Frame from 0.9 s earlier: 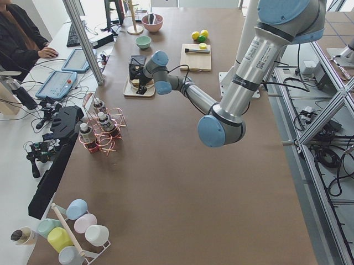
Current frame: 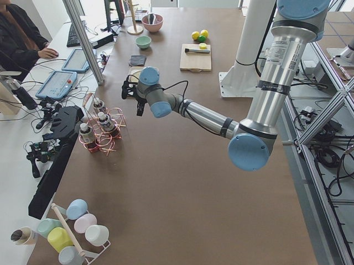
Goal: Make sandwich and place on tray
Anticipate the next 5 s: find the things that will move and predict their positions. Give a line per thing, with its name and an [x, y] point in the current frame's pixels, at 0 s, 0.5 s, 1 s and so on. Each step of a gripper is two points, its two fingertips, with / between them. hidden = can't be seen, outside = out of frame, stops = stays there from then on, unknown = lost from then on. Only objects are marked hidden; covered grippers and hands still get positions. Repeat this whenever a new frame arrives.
robot's left gripper: [139, 115]/[141, 100] [136, 132]/[141, 116] [118, 153]/[127, 135] [122, 184]/[131, 166] [149, 199]/[156, 179] [152, 192]/[158, 172] [147, 188]/[155, 169] [144, 187]/[152, 168] [142, 185]/[150, 166] [140, 185]/[149, 166] [138, 187]/[146, 168]

